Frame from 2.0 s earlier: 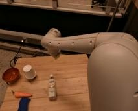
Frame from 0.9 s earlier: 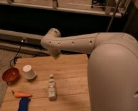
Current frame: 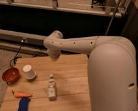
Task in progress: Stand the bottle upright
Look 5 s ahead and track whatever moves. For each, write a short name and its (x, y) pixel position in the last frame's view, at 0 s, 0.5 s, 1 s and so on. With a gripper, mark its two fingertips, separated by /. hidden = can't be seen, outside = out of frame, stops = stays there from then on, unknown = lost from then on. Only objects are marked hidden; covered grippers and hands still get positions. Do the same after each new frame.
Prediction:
robot's right gripper: (54, 62)/(51, 60) (57, 62)/(52, 61) (52, 65)/(48, 64) (52, 67)/(47, 66) (51, 72)/(46, 71) (49, 73)/(45, 73) (51, 74)/(47, 74) (54, 75)/(46, 74) (57, 74)/(43, 73) (56, 74)/(42, 73) (55, 74)/(41, 74)

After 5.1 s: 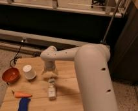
clear plastic bottle: (52, 88) (52, 88) (52, 88) (52, 88) (52, 88) (52, 88) (52, 88) (52, 88) (52, 86) (52, 83) (51, 81)
robot's right gripper: (55, 75)/(41, 75) (57, 76)/(43, 78) (55, 76)/(45, 77) (55, 75)/(45, 76) (54, 74)/(45, 75) (54, 76)/(44, 77) (54, 77)/(46, 78) (53, 77)/(47, 77) (53, 74)/(48, 75) (52, 71)/(46, 71) (51, 69)/(45, 69)

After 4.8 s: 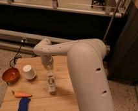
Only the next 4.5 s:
clear plastic bottle: (51, 82) (50, 79) (50, 77) (50, 76) (50, 75) (49, 73) (48, 73) (48, 73) (48, 74) (49, 75)
robot's right gripper: (51, 69)/(45, 70) (50, 67)/(44, 68) (50, 66)/(44, 67) (49, 65)/(43, 66) (49, 63)/(43, 64) (48, 63)/(42, 64) (48, 64)/(41, 64) (49, 65)/(40, 66) (53, 65)/(37, 66) (54, 66)/(39, 66)

